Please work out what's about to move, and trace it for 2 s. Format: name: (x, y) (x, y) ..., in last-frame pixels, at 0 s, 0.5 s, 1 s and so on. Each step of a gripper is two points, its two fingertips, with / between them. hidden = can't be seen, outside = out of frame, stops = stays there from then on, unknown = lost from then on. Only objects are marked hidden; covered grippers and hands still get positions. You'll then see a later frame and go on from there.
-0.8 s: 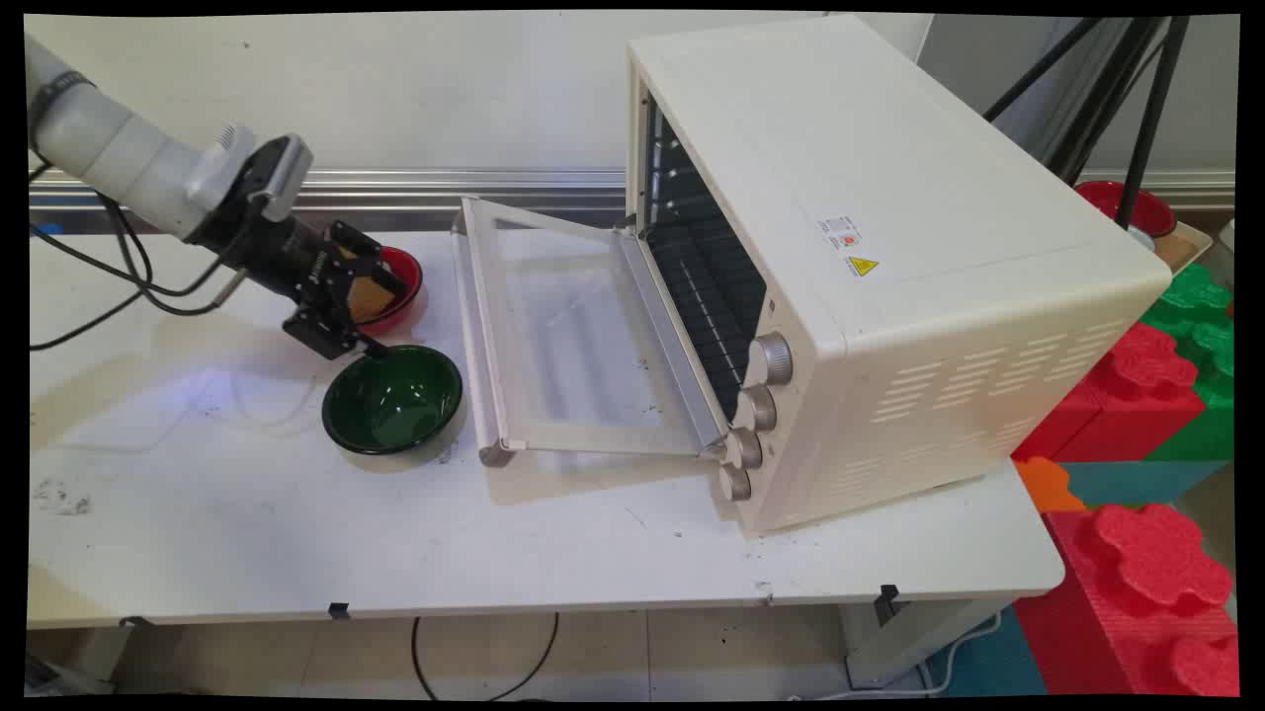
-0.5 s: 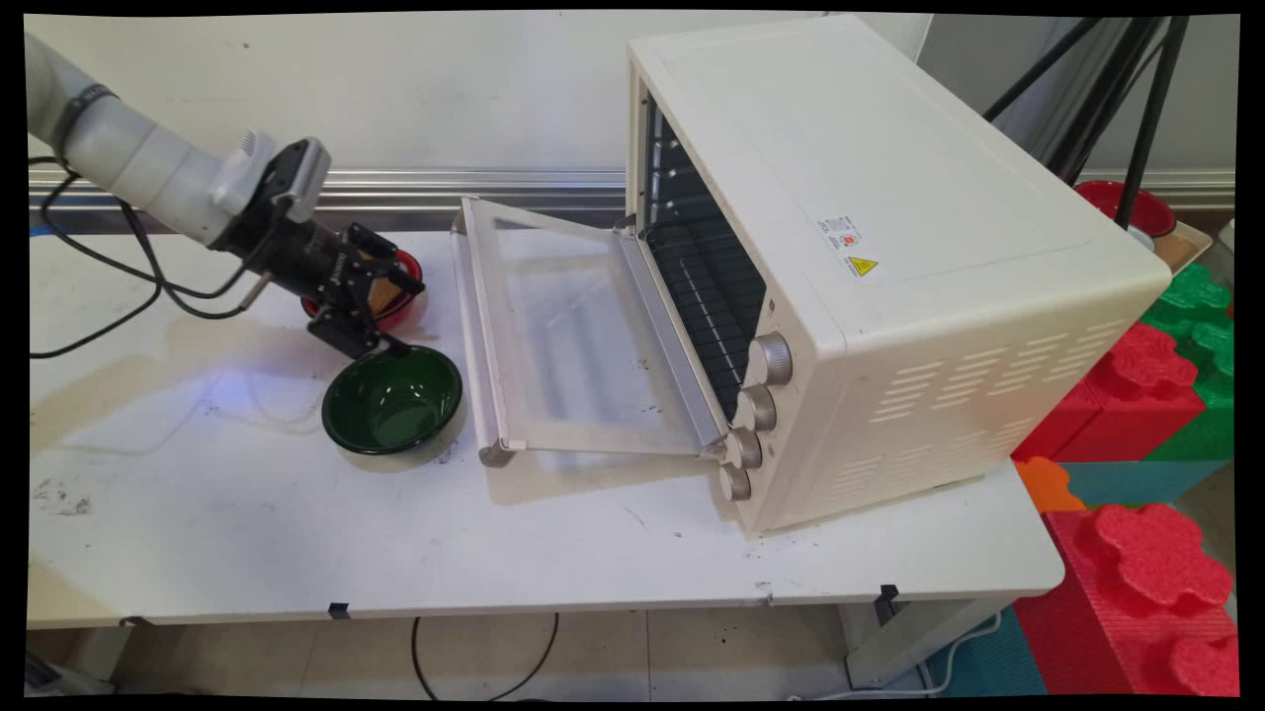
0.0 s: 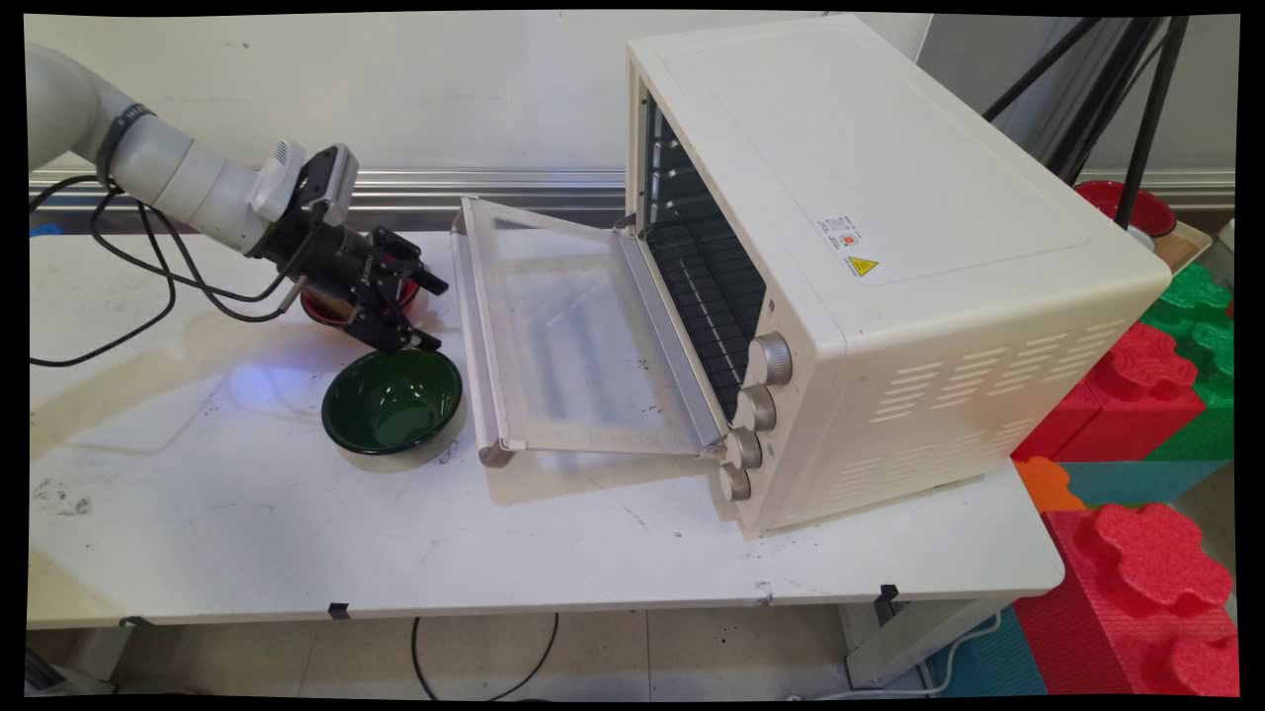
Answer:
glass oven door: (573, 332) (575, 328) (581, 319) (601, 292) (636, 267)
black robot gripper: (437, 346)/(445, 286) (454, 331)/(456, 300) (479, 314)/(477, 304) (530, 289)/(528, 278) (581, 265)/(579, 253)

